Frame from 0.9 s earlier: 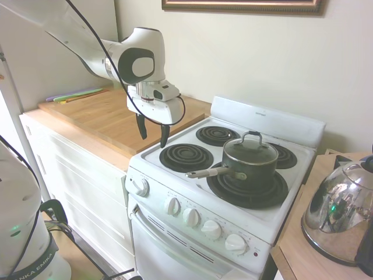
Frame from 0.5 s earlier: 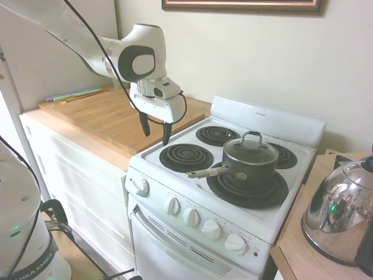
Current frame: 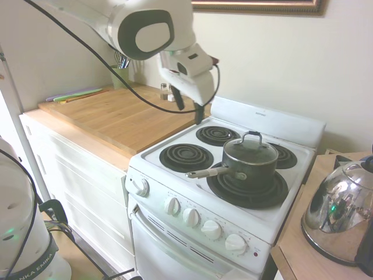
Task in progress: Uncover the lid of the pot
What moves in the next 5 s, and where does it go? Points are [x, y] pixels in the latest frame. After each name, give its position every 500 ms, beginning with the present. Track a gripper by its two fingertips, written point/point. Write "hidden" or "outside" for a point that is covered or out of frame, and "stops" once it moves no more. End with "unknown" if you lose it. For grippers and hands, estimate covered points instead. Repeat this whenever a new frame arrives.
glass pot lid with handle: [251, 149] [251, 149] [251, 149] [251, 149] [250, 148] [244, 145] [213, 131] [182, 117] [159, 113] [150, 119] [152, 124]
robot gripper: [181, 109]/[198, 124] [214, 115]/[226, 131] [247, 121]/[255, 138] [252, 128]/[258, 139] [251, 134]/[253, 138] [245, 133]/[247, 136] [214, 120]/[216, 122] [183, 107]/[186, 108] [160, 105]/[164, 105] [152, 111]/[155, 111] [152, 116]/[155, 116]

